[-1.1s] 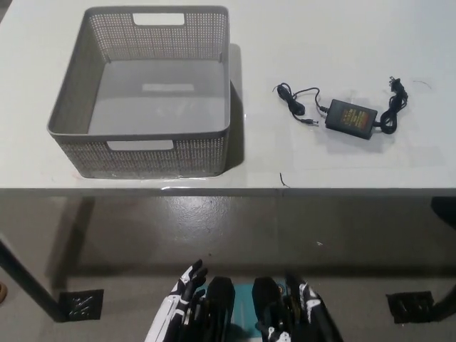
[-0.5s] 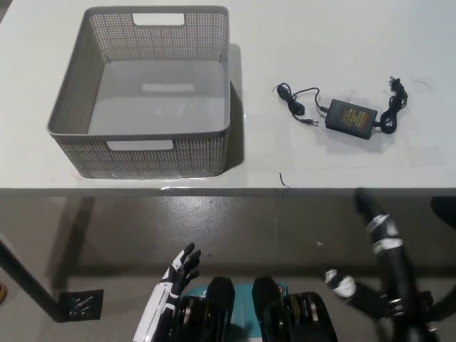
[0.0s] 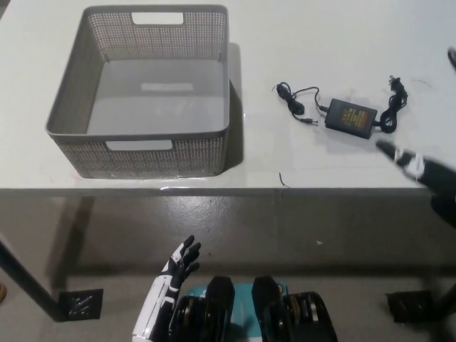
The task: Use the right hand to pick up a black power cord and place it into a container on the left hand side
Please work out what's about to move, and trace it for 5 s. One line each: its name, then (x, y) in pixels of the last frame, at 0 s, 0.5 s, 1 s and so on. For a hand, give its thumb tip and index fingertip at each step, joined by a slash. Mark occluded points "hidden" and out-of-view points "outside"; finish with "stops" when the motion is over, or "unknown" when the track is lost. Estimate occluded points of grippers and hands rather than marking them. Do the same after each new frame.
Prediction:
black power adapter with cord: (351, 116) (351, 116) (351, 116) (351, 116) (351, 116) (352, 115) (358, 108) (372, 84) (375, 57) (352, 3) (283, 0)
left robot hand: (199, 265)/(193, 236) (199, 268)/(194, 240) (201, 278)/(196, 249) (202, 279)/(198, 251) (204, 278)/(200, 249) (206, 272)/(202, 244) (208, 261)/(205, 232) (209, 257)/(206, 229) (209, 252)/(207, 224) (208, 254)/(207, 226) (206, 264)/(205, 235)
right robot hand: (377, 143)/(450, 49) (366, 45)/(425, 0) (341, 53)/(370, 0) (345, 96)/(360, 45) (343, 135)/(361, 89) (344, 145)/(365, 100) (358, 130)/(373, 93) (374, 101)/(382, 71) (375, 69)/(384, 44) (355, 7)/(361, 0) (283, 4)/(289, 0)

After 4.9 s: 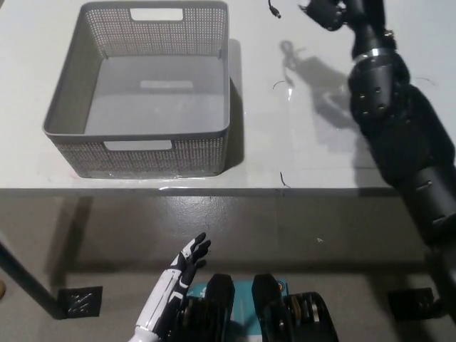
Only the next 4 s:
black power adapter with cord: (299, 0) (219, 3) (168, 14) (155, 63) (150, 125) (148, 131) stops
left robot hand: (206, 262)/(204, 234) (207, 267)/(207, 239) (211, 266)/(212, 238) (214, 262)/(217, 234) (216, 257)/(219, 229) (217, 254)/(222, 226) (217, 255)/(222, 228) (216, 258)/(220, 230) (218, 244)/(222, 217)
right robot hand: (301, 6)/(306, 0) (215, 6)/(219, 0) (164, 27)/(165, 1) (148, 55)/(158, 2) (140, 80)/(157, 5) (172, 91)/(190, 14) (229, 90)/(266, 18) (306, 145)/(344, 90) (311, 249)/(326, 215)

